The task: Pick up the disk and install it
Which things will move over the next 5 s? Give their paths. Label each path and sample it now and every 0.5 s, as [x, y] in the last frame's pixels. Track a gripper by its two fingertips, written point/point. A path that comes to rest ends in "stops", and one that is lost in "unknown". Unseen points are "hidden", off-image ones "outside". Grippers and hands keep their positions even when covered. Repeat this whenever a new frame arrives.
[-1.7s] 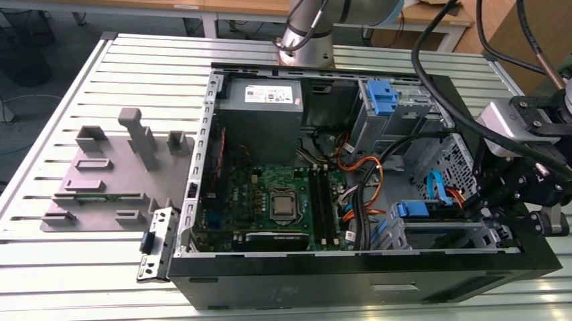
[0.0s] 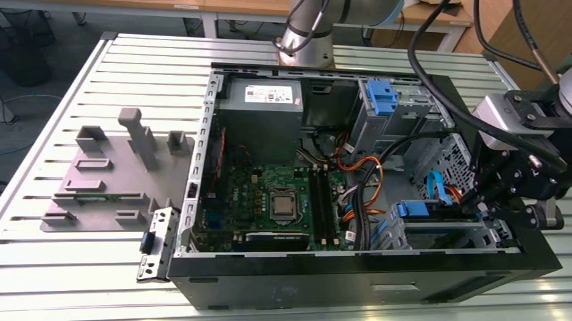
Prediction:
gripper: [470, 203]/[472, 208] [469, 202]/[471, 207] [466, 199]/[468, 204] stops

